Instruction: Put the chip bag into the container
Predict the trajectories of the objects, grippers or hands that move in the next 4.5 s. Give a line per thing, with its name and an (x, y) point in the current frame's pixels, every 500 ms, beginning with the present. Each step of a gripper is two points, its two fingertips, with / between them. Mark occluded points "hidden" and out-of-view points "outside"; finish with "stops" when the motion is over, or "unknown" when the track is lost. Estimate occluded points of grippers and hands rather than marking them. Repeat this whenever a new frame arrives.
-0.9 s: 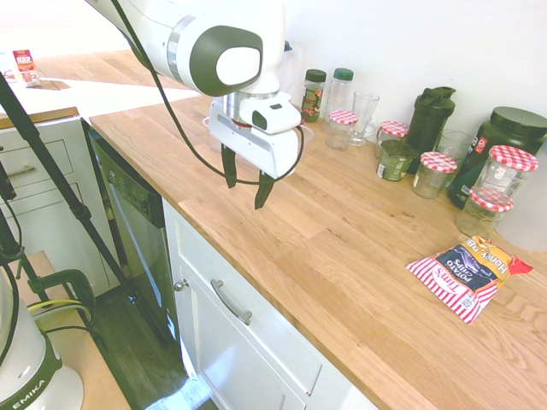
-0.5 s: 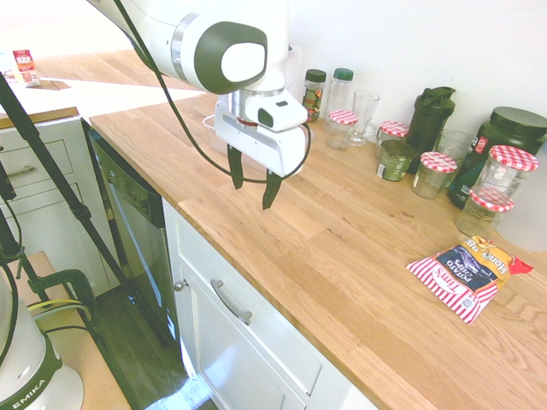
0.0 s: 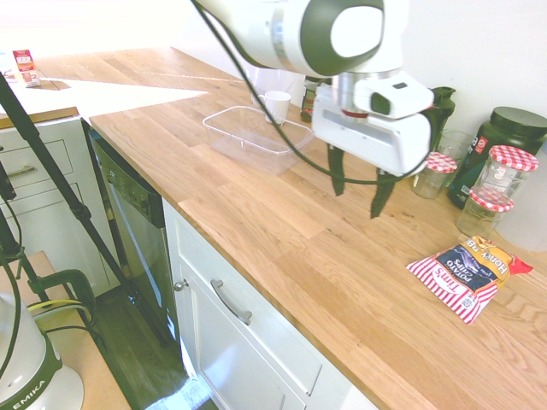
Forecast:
Tim's potato chip bag: (468, 275) (468, 275) (468, 275) (468, 275) (471, 279) (447, 252) (403, 204) (360, 155) (315, 130) (284, 120)
gripper: (377, 214)/(344, 193) (469, 237)/(430, 216) (493, 254)/(453, 233) (494, 259)/(454, 239) (481, 260)/(456, 248) (475, 260)/(467, 256) (459, 225)/(459, 225) (378, 132)/(378, 132) (302, 90)/(302, 90) (278, 106)/(278, 106)

